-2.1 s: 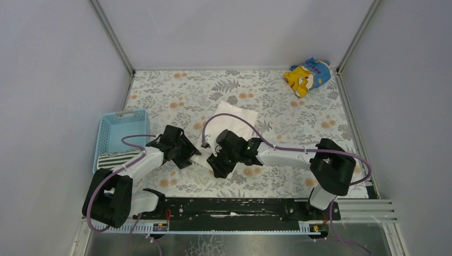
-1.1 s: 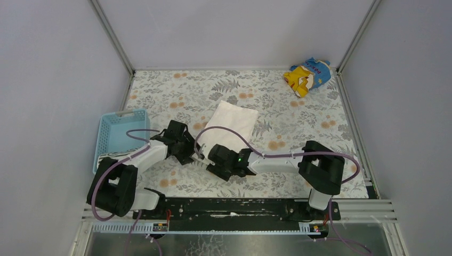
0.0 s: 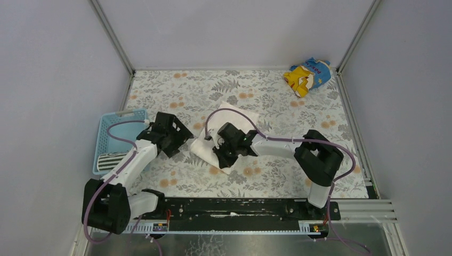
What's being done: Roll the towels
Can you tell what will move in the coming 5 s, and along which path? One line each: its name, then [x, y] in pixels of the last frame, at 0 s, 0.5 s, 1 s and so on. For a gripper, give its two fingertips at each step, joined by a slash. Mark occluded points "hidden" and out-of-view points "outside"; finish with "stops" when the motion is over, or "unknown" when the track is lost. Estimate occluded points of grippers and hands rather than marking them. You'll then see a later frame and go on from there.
robot's left gripper: [179, 150]/[192, 137] [186, 157]/[200, 144] [195, 155]/[206, 144] [198, 151]/[206, 145] [199, 150]/[206, 144] [199, 150]/[207, 143] [192, 150]/[206, 140] [182, 150]/[196, 136] [191, 156]/[205, 142] [198, 152]/[208, 143] [201, 150]/[208, 144]
robot's right gripper: [221, 166]/[221, 166] [221, 167]/[221, 167] [222, 166]/[222, 166] [224, 160]/[231, 156] [218, 171]/[224, 158] [224, 170]/[229, 157] [226, 166]/[228, 161] [216, 169]/[219, 165] [216, 168]/[218, 166] [217, 166]/[219, 165] [220, 169]/[230, 158]

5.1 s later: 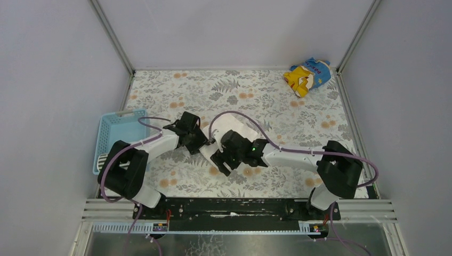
robot's left gripper: [201, 150]/[209, 144] [202, 150]/[209, 144] [202, 150]/[210, 144] [194, 151]/[207, 141] [184, 151]/[199, 138] [190, 155]/[206, 142] [199, 152]/[211, 141] [201, 151]/[213, 141] [201, 150]/[213, 141] [201, 150]/[214, 140] [195, 156]/[208, 146]
robot's right gripper: [221, 169]/[231, 157] [213, 172]/[221, 155] [220, 169]/[225, 157] [217, 167]/[217, 166] [215, 167]/[217, 166] [217, 164]/[219, 163] [223, 161]/[225, 160] [220, 165]/[231, 153] [214, 168]/[224, 151] [220, 167]/[228, 154] [217, 170]/[221, 162]

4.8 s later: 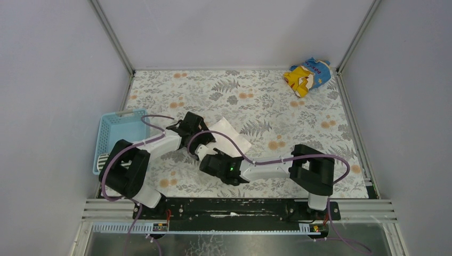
white towel: [223, 144] [216, 148] [213, 150] [213, 149] [215, 149] [216, 148] [216, 148] [215, 148] [210, 150] [206, 153] [204, 155]
robot's left gripper: [201, 150]/[214, 141] [189, 159]/[204, 147] [187, 152]/[202, 139] [192, 154]/[204, 143] [197, 151]/[207, 143] [198, 150]/[208, 142] [198, 150]/[209, 142] [195, 151]/[210, 139] [193, 146]/[207, 132] [193, 159]/[207, 145] [193, 160]/[206, 146]
robot's right gripper: [221, 165]/[226, 158] [214, 170]/[218, 163] [213, 167]/[217, 162] [215, 164]/[218, 162] [217, 163]/[227, 154] [214, 170]/[225, 153] [216, 170]/[224, 154] [220, 166]/[224, 161] [217, 166]/[222, 162] [213, 168]/[217, 165] [212, 168]/[216, 166]

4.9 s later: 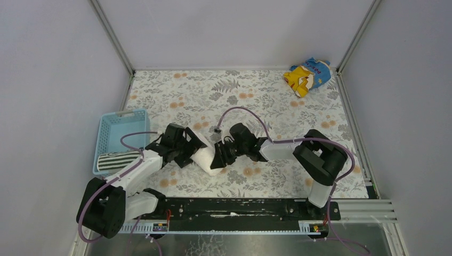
white towel: [204, 155] [203, 156] [204, 155] [207, 152] [186, 123] [141, 111] [128, 115] [132, 124] [130, 129] [127, 136] [127, 139]
robot's left gripper: [193, 160]/[206, 146] [196, 159]/[207, 147] [200, 158]/[209, 147] [201, 153]/[210, 144] [180, 124]/[186, 114] [127, 114]/[129, 102] [116, 117]/[117, 105] [123, 130]/[125, 118] [120, 137]/[123, 126] [118, 145]/[122, 135] [121, 150]/[124, 140]
robot's right gripper: [212, 168]/[216, 166] [212, 167]/[215, 166] [214, 166]/[216, 166] [216, 163]/[224, 162] [232, 153]/[247, 146] [240, 150]/[256, 141] [241, 152]/[256, 142] [240, 153]/[255, 143] stops

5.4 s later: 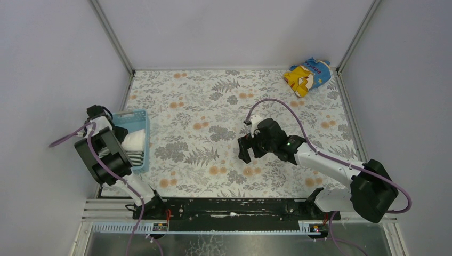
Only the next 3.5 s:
white towel: [127, 141] [127, 145] [127, 146] [127, 146] [125, 151] [123, 155] stops
light blue basket: [122, 141] [123, 145] [123, 146] [123, 146] [120, 151] [119, 155] stops
striped rolled towel: [121, 159] [121, 163] [121, 165] [121, 165] [119, 170] [117, 174] stops
robot's left gripper: [121, 150]/[124, 140] [119, 154]/[125, 139] [113, 154]/[120, 136] [118, 132]/[125, 112] [123, 143]/[127, 124] [120, 141]/[127, 120] [144, 122]/[163, 110] [128, 126]/[150, 117]
robot's right gripper: [239, 156]/[254, 147] [240, 156]/[254, 146] [240, 155]/[254, 146] [240, 156]/[254, 146] [242, 158]/[256, 147] [252, 144]/[270, 135] [296, 126]/[320, 127] [317, 130]/[343, 134]

